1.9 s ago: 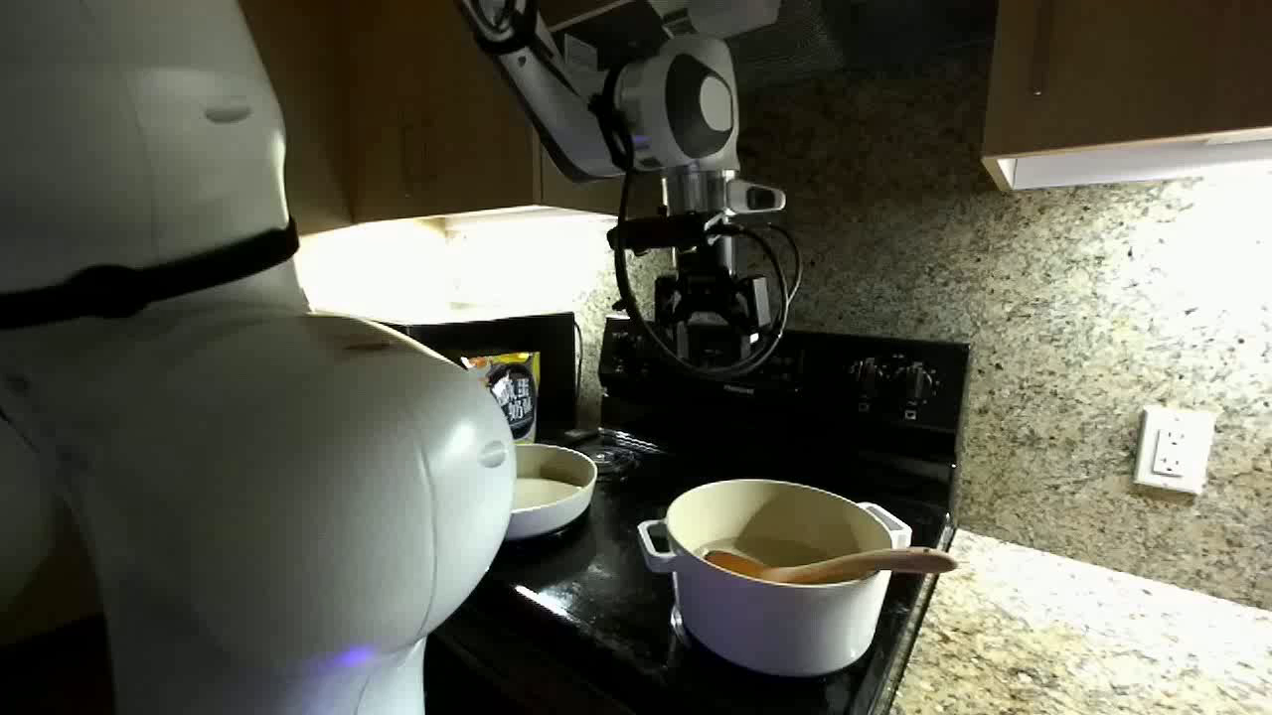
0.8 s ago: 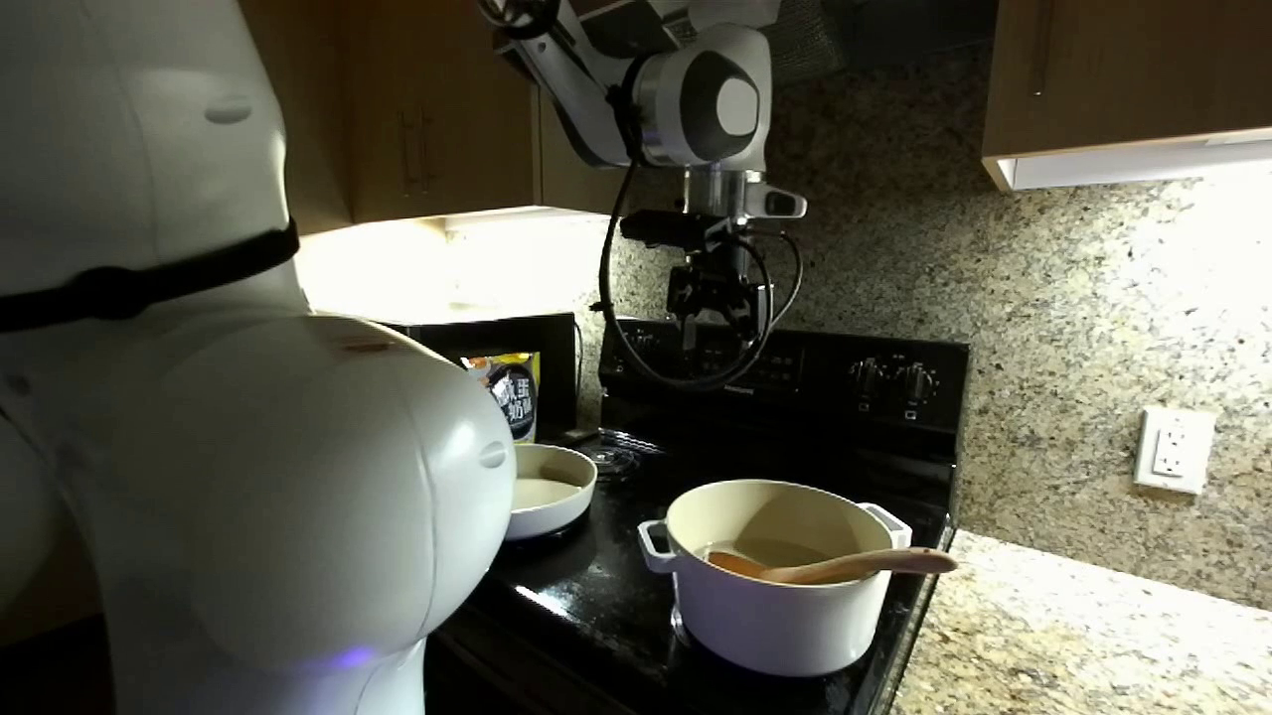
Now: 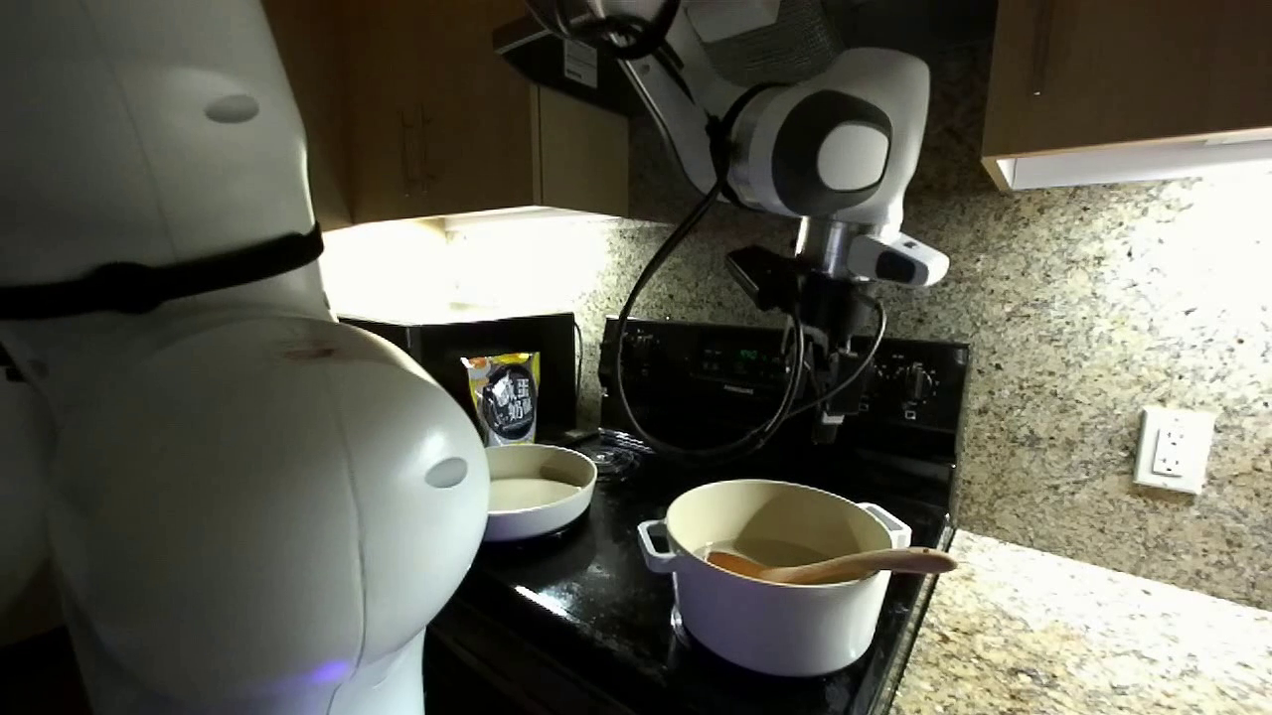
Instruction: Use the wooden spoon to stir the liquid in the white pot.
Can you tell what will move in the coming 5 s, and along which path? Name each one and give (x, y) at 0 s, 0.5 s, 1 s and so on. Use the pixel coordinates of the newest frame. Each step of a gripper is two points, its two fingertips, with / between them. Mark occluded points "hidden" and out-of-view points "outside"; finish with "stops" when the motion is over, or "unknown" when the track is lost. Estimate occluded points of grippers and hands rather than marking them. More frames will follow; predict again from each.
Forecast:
gripper: (822, 438)/(795, 400) (819, 464)/(801, 421) (861, 502)/(848, 452) (870, 549)/(862, 496) (868, 582)/(869, 528) (865, 582)/(868, 545) (867, 564)/(868, 552) (878, 571)/(881, 538) (894, 577)/(901, 528) (901, 590)/(907, 560) (902, 585)/(906, 570)

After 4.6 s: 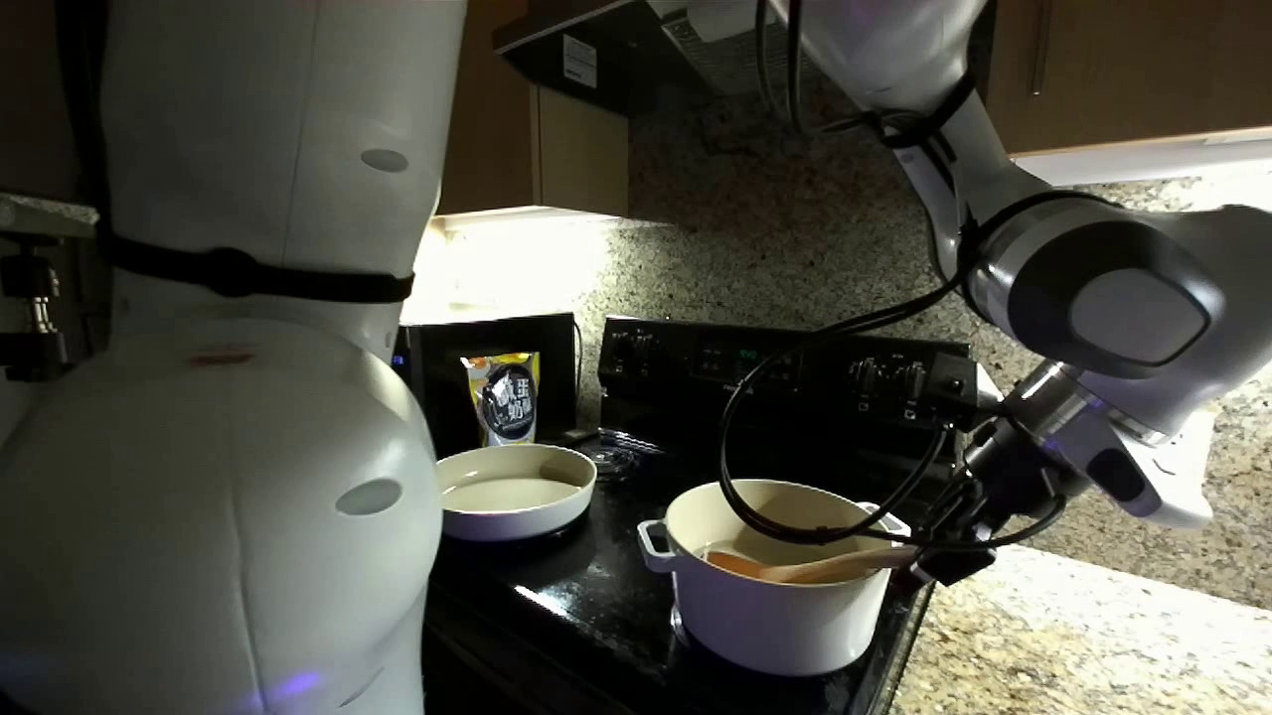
wooden spoon: (823, 568) (823, 568) (823, 568) (824, 568) (825, 561) (822, 552) (818, 544) (815, 536) (821, 536) (845, 536) (829, 532)
gripper: (901, 589)/(907, 563) (902, 587)/(907, 567) (904, 594)/(913, 556) (904, 586)/(908, 571) (908, 578)/(911, 563) (936, 551)/(936, 536) (959, 523)/(958, 509) (918, 518)/(914, 506) (915, 512)/(909, 501) (953, 513)/(945, 502) (917, 504)/(908, 494)

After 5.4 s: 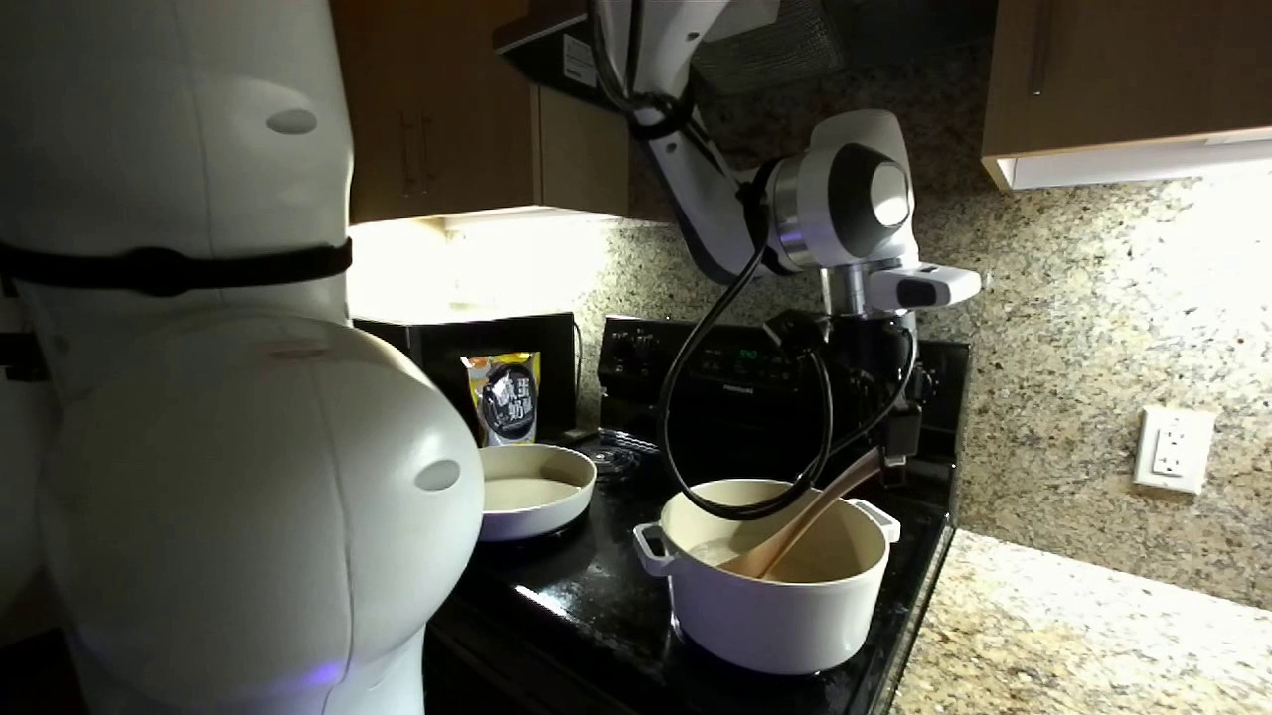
wooden spoon: (805, 520) (811, 513) (832, 522) (827, 533) (811, 529) (843, 523) (845, 525) (832, 522) (824, 517) (853, 519) (853, 520)
gripper: (896, 484)/(887, 474) (905, 463)/(899, 453) (945, 487)/(938, 474) (942, 511)/(936, 498) (902, 507)/(896, 494) (955, 488)/(948, 475) (978, 496)/(968, 484) (923, 485)/(912, 475) (916, 457)/(907, 447) (966, 468)/(958, 458) (978, 483)/(969, 472)

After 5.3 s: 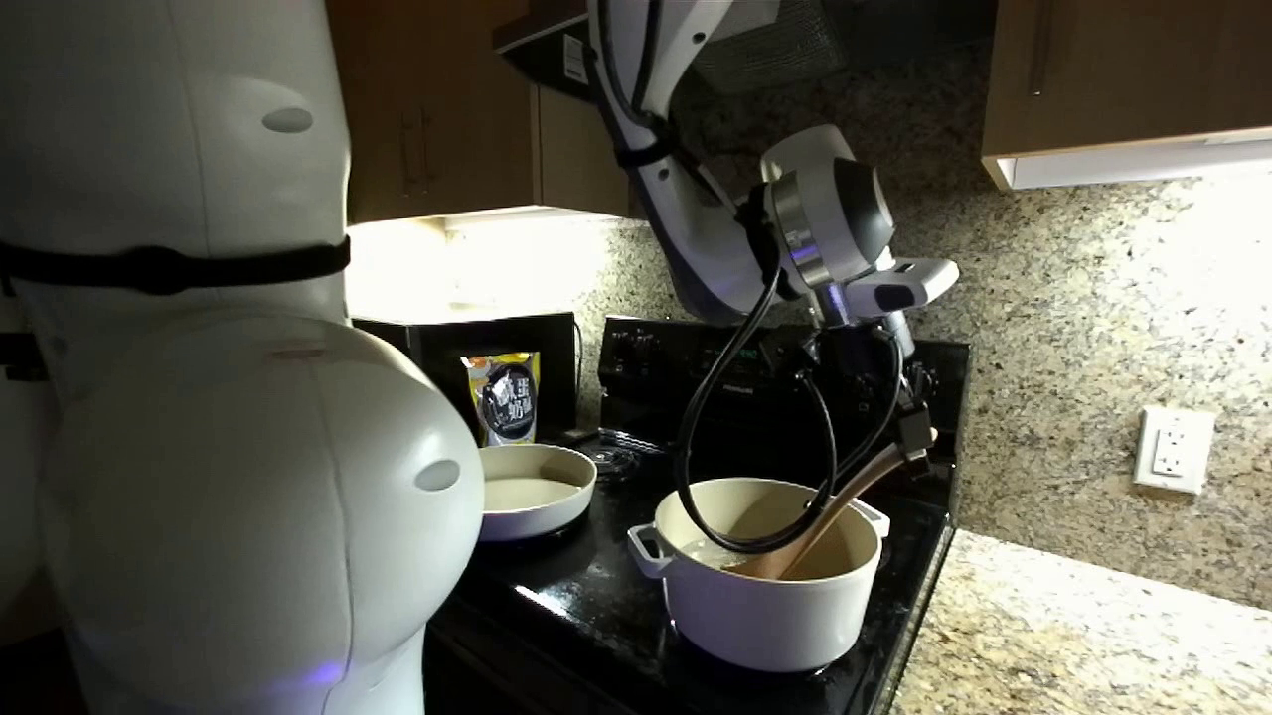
wooden spoon: (823, 518) (786, 506) (822, 505) (831, 512) (797, 511) (820, 512) (850, 513) (858, 513) (840, 511) (822, 509) (825, 516)
gripper: (925, 475)/(916, 465) (874, 450)/(866, 441) (921, 451)/(913, 440) (925, 459)/(917, 448) (884, 464)/(876, 454) (887, 446)/(879, 436) (945, 439)/(936, 429) (948, 472)/(937, 462) (893, 472)/(884, 463) (908, 450)/(898, 442) (960, 473)/(949, 464)

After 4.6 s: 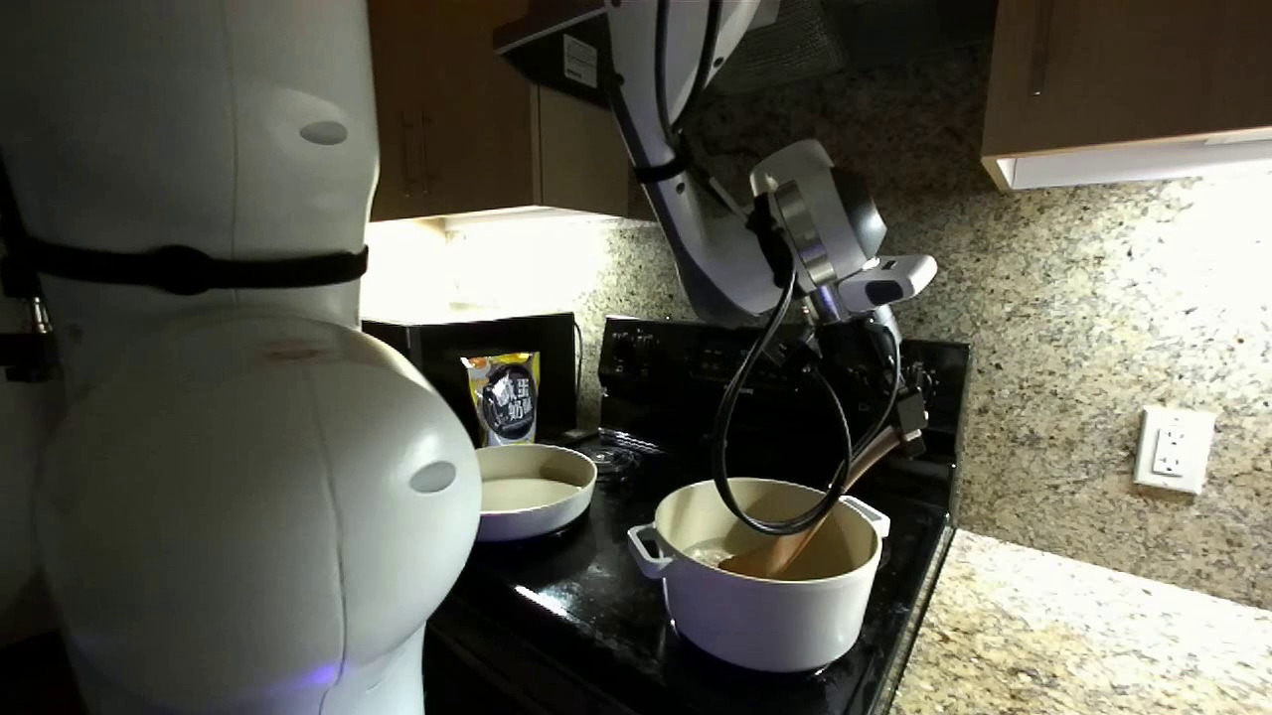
wooden spoon: (819, 508) (827, 518) (822, 522) (795, 515) (813, 518) (832, 521) (818, 522) (813, 509) (844, 514) (830, 520) (809, 526)
gripper: (918, 453)/(908, 445) (964, 476)/(954, 467) (915, 484)/(905, 475) (880, 468)/(870, 460) (911, 452)/(901, 444) (951, 467)/(941, 459) (913, 486)/(902, 478) (905, 464)/(895, 456) (949, 469)/(939, 460) (965, 495)/(955, 485) (903, 503)/(894, 494)

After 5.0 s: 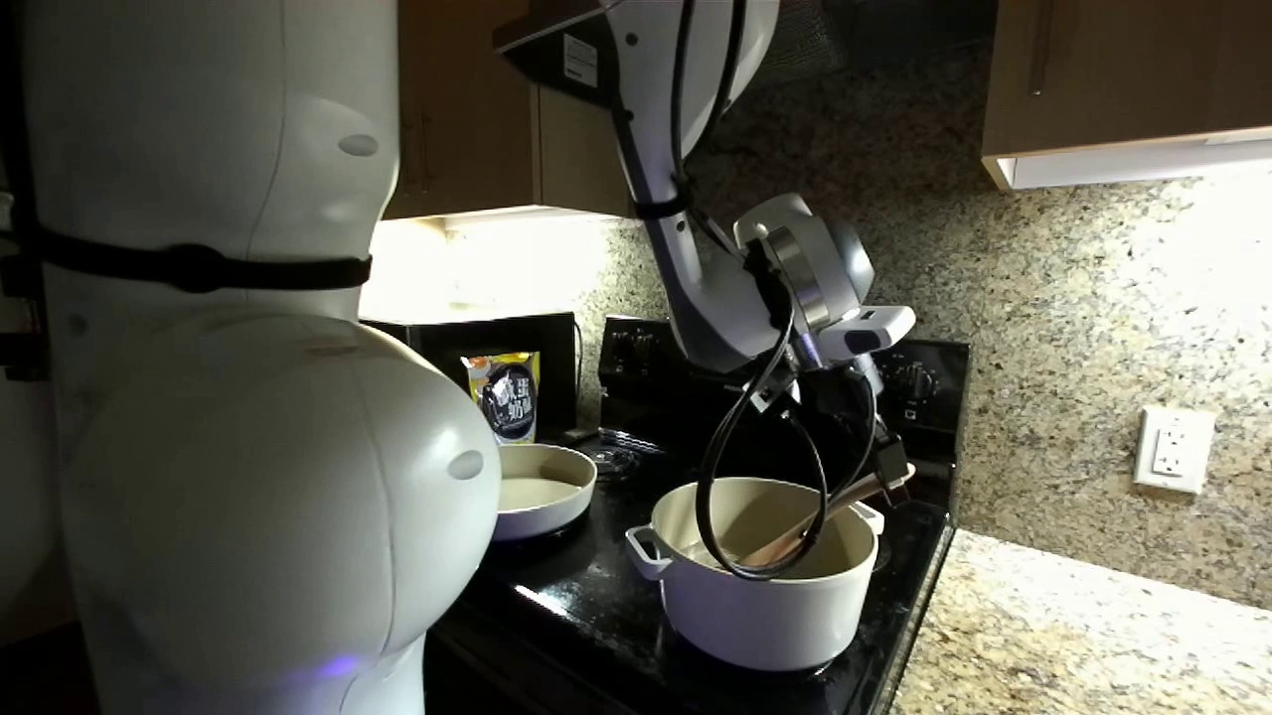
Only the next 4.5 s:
wooden spoon: (809, 526) (819, 515) (850, 520) (846, 532) (836, 535) (826, 538) stops
gripper: (903, 503)/(894, 494) (910, 473)/(901, 465) (962, 483)/(952, 474) (951, 505)/(941, 494) (928, 528)/(920, 517) (927, 537)/(920, 524) (933, 525)/(914, 493) (875, 538)/(847, 494) (892, 541)/(838, 494) (1001, 509)/(890, 468)

